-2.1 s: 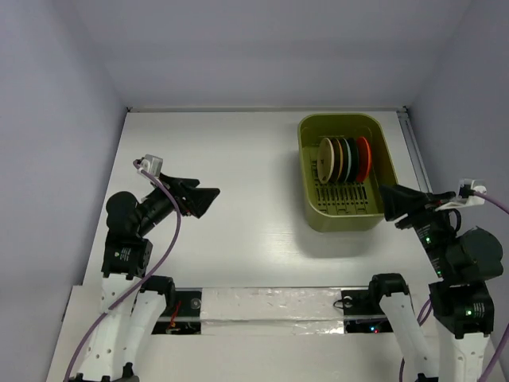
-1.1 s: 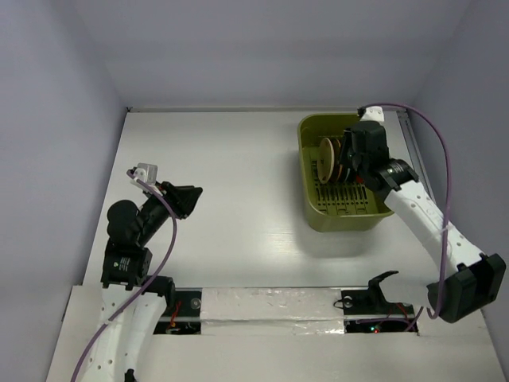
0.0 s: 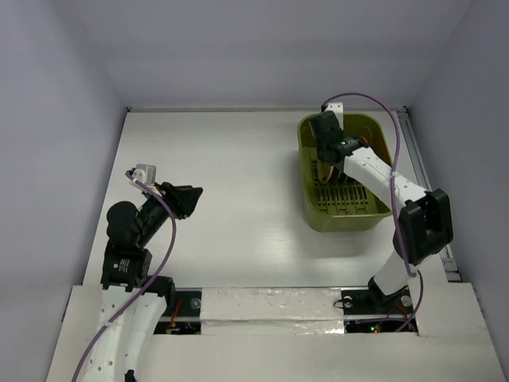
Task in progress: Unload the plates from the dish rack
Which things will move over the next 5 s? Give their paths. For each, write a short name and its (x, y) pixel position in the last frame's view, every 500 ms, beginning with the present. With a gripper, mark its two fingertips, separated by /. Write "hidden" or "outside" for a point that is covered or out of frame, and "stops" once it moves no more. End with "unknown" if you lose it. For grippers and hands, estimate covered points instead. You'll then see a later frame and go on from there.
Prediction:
cream plate: (325, 160) (324, 151) (321, 137) (289, 136) (226, 190) (226, 194) stops
left gripper: (203, 189)/(192, 187) (203, 189)/(192, 187) (204, 189)/(190, 187) (200, 187)/(181, 185) (192, 185)/(174, 185) (192, 186)/(174, 185) (192, 186)/(176, 185) (187, 186)/(180, 185) stops
right gripper: (320, 150)/(328, 150) (324, 144)/(329, 144) (329, 133)/(333, 134) (311, 134)/(314, 138) (240, 181)/(243, 184) (243, 184)/(245, 188) (252, 184)/(255, 189) (301, 158)/(308, 160) (325, 154)/(333, 155) (328, 152)/(335, 152) (331, 150)/(335, 150)

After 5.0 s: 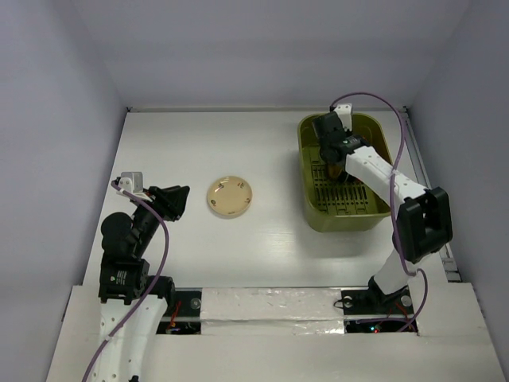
yellow patterned plate: (334, 158) (322, 145) (276, 153) (225, 193) (227, 192) stops
right gripper: (331, 150)/(335, 150) (330, 141)/(333, 142) (296, 153)/(299, 157) (241, 186)/(245, 189) (244, 187)/(247, 190) (249, 185)/(255, 188) (249, 177)/(262, 181) (306, 162)/(315, 164) (339, 155)/(348, 156) (338, 153)/(345, 153) (340, 150)/(344, 150)

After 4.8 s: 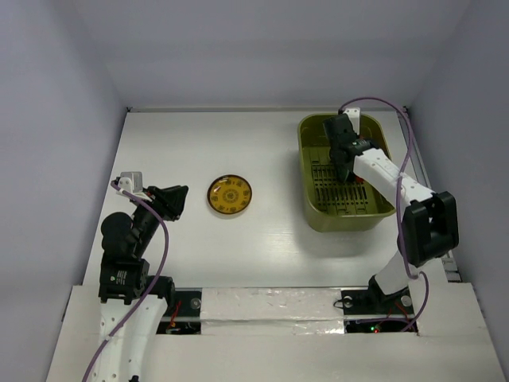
blue patterned plate: (343, 160) (340, 154) (314, 144) (237, 157) (230, 180) (230, 193) stops
right gripper: (340, 152)/(344, 152) (339, 146)/(343, 146) (322, 140)/(326, 141) (259, 156)/(263, 159) (249, 177)/(252, 180) (248, 189)/(252, 192) (249, 191)/(261, 195) (311, 156)/(321, 159) (332, 151)/(341, 153) (345, 149)/(352, 149) (348, 143)/(352, 144)

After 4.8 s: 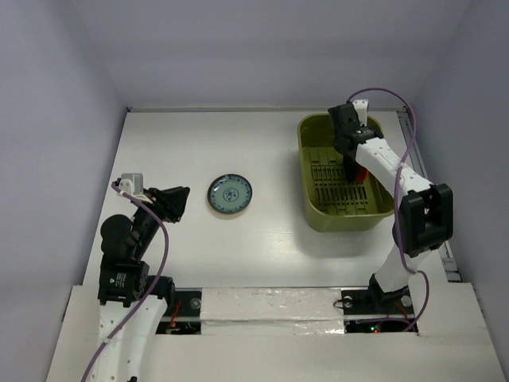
black plate: (351, 160) (341, 138) (310, 132) (233, 174) (228, 188) (229, 193) stops
orange plate: (362, 159) (362, 159) (362, 159) (362, 159) (362, 159) (362, 159) (361, 158) (360, 151) (334, 139) (242, 170) (228, 185)
left gripper: (189, 188)/(182, 187) (189, 188)/(182, 187) (189, 188)/(182, 187) (188, 188)/(181, 186) (188, 188)/(181, 186) (188, 188)/(182, 187) (189, 189)/(184, 188) (191, 190)/(184, 189) (193, 190)/(183, 188) (195, 189)/(177, 187) (197, 187)/(172, 186)
right gripper: (347, 149)/(352, 149) (349, 134)/(354, 136) (328, 132)/(332, 136) (253, 169)/(257, 173) (256, 175)/(260, 178) (309, 157)/(317, 161) (354, 146)/(362, 147) (358, 145)/(362, 145) (340, 138)/(344, 139) (260, 169)/(263, 173) (242, 181)/(250, 183)

